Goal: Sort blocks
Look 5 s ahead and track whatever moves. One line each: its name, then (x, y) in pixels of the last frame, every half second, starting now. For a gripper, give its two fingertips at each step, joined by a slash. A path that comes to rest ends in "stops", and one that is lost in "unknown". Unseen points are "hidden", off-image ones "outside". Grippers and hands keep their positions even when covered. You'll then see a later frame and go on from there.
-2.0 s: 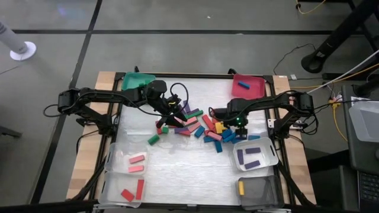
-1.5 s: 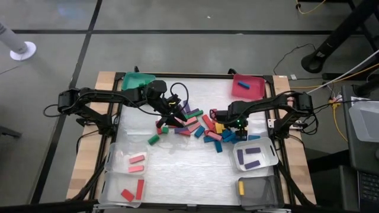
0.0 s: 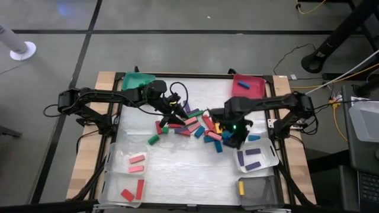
red block: (159, 127) (159, 127) (159, 127) (159, 127) (158, 128) (157, 128) (152, 136) (137, 155) (119, 173) hidden hidden
robot's left gripper: (188, 119)/(185, 124) (188, 118)/(185, 124) (167, 124)/(168, 128) (154, 122)/(160, 124) (155, 123)/(161, 125) (156, 125)/(158, 126) (159, 124)/(161, 125) (137, 158)/(137, 160) (122, 176)/(121, 178) (125, 177)/(123, 182) (125, 175)/(123, 182)
robot's right gripper: (239, 150)/(242, 146) (250, 190)/(253, 184) (263, 196)/(266, 190) (263, 193)/(266, 187) (261, 195)/(267, 185) (260, 195)/(267, 185) (260, 195)/(267, 185) (260, 195)/(267, 185) (245, 186)/(254, 178) (217, 153)/(225, 145) (213, 139)/(220, 131)

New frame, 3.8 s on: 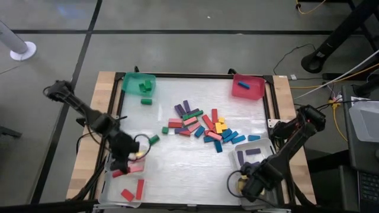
red block: (119, 173) hidden hidden hidden hidden hidden (126, 177) stops
pink block: (214, 136) hidden hidden hidden hidden hidden (173, 140) (155, 140) (144, 142) stops
robot's left gripper: (127, 171)/(126, 173) (123, 177)/(122, 181) (125, 175)/(123, 182) (125, 176)/(123, 182) (125, 176)/(123, 182) (125, 176)/(123, 182) (122, 177)/(120, 181) (128, 165)/(127, 167) (129, 158)/(128, 160) (131, 157)/(130, 159) (140, 148)/(140, 149)
robot's right gripper: (253, 191)/(261, 182) (223, 163)/(233, 156) (214, 144)/(220, 135) (214, 140)/(219, 131) (215, 141)/(218, 135) (216, 142)/(218, 139) (201, 144)/(203, 140) (146, 146)/(148, 142) (142, 148)/(144, 145) stops

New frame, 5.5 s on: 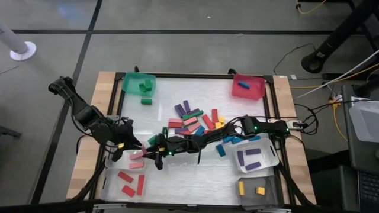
pink block: (144, 150) (144, 150) (144, 150) (144, 150) (143, 151) (143, 153) (141, 155) (136, 154) (134, 151) (135, 149) (136, 149)
robot's left gripper: (142, 146)/(141, 148) (144, 146)/(143, 148) (146, 145)/(145, 149) (145, 145)/(140, 154) (146, 146)/(141, 153) (146, 148)/(143, 151) (143, 152)/(142, 153) (133, 152)/(132, 154) (129, 146)/(127, 151) stops
robot's right gripper: (143, 155)/(144, 151) (143, 155)/(144, 151) (143, 155)/(144, 151) (143, 156)/(144, 152) (143, 157)/(144, 153) (143, 157)/(144, 153) (143, 158)/(144, 154) (144, 162)/(145, 155) (147, 153)/(148, 147) (154, 143)/(153, 136) (156, 137)/(155, 131)

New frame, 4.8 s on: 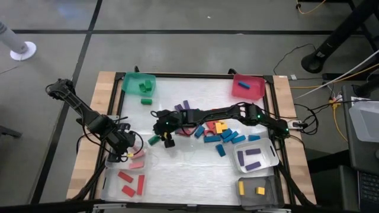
green cylinder: (153, 140) (153, 140) (153, 140) (153, 140) (151, 132) (147, 109) (148, 82) (147, 83) (145, 84) (140, 84) (135, 84)
robot's left gripper: (129, 145)/(128, 151) (130, 145)/(128, 152) (132, 146)/(130, 152) (132, 146)/(130, 152) (131, 146)/(131, 152) (135, 150)/(135, 156) (139, 151)/(140, 156) (144, 146)/(146, 150) (144, 145)/(147, 149) (144, 145)/(147, 149) (149, 132)/(152, 136)
robot's right gripper: (155, 138)/(154, 131) (156, 140)/(154, 133) (156, 141)/(154, 135) (156, 142)/(154, 136) (150, 138)/(149, 133) (149, 111)/(149, 106) (148, 84)/(150, 79) (147, 85)/(149, 80) (147, 84)/(149, 80) (148, 83)/(151, 76) (155, 70)/(159, 62)

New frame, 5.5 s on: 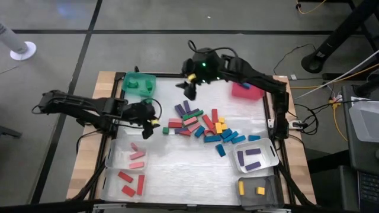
green cube: (166, 131) (166, 131) hidden hidden hidden hidden hidden (150, 83) stops
robot's left gripper: (159, 120)/(160, 125) (163, 125)/(164, 131) (165, 127)/(165, 132) (166, 128)/(165, 133) (165, 130)/(165, 133) (155, 96)/(157, 99) (143, 83)/(148, 85) (143, 85)/(149, 88) (145, 87)/(151, 90) (145, 87)/(151, 90) (149, 91)/(154, 94)
robot's right gripper: (176, 86)/(179, 76) (190, 114)/(192, 104) (201, 125)/(204, 115) (204, 124)/(208, 114) (202, 97)/(208, 90) (187, 96)/(193, 91) (185, 102)/(191, 97) (184, 103)/(191, 99) (185, 105)/(189, 103) (184, 104)/(188, 102) (188, 104)/(190, 103)

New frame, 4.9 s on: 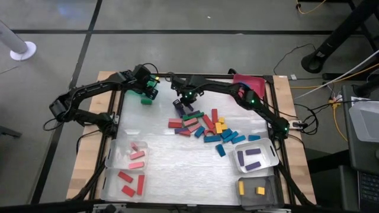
purple block: (189, 106) (203, 104) hidden hidden hidden hidden (248, 166) (248, 166) (248, 166) hidden hidden
red block: (175, 125) (175, 125) (175, 125) (175, 125) (175, 125) (175, 125) (175, 125) (175, 125) (175, 125) (167, 135) (135, 169)
robot's left gripper: (147, 89)/(153, 92) (159, 102)/(161, 106) (167, 118)/(167, 123) (167, 130)/(166, 136) (170, 131)/(169, 137) (173, 124)/(173, 131) (173, 125)/(173, 131) (173, 123)/(173, 129) (172, 124)/(172, 127) (167, 135)/(167, 136) (127, 169)/(126, 171)
robot's right gripper: (186, 105)/(188, 104) (200, 105)/(201, 104) (202, 131)/(203, 129) (216, 157)/(217, 154) (251, 148)/(253, 146) (255, 150)/(257, 148) (252, 155)/(255, 150) (250, 157)/(254, 150) (249, 158)/(253, 151) (245, 161)/(249, 155) (238, 168)/(241, 161)

